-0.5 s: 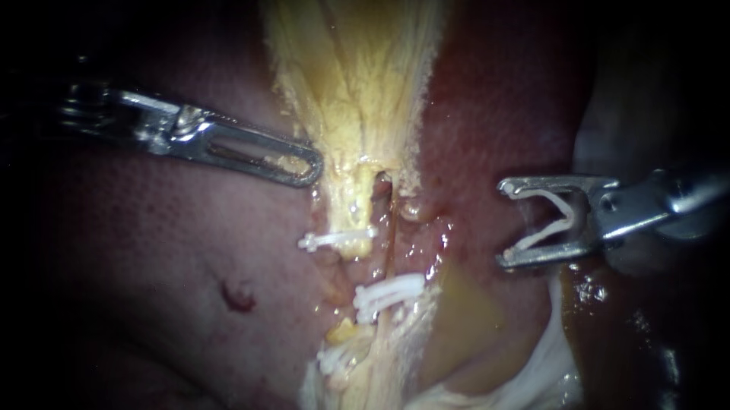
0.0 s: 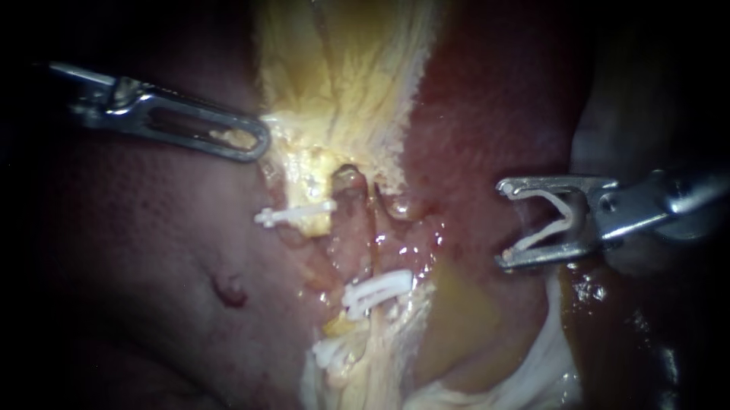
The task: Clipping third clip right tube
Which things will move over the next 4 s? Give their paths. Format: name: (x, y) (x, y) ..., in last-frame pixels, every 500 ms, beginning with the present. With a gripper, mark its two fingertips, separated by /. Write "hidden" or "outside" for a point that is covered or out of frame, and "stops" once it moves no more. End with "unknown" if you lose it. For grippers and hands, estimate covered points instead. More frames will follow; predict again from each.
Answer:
white V-shaped surgical clip: (544, 220) (487, 221) (429, 223) (397, 218) (381, 218) (377, 227) stops
right gripper: (498, 187)/(498, 263) (445, 191)/(443, 259) (392, 196)/(389, 256) (358, 194)/(357, 249) (339, 196)/(340, 249) (333, 203)/(336, 260) (328, 209)/(336, 269) (333, 215)/(342, 263) (333, 229)/(336, 247)

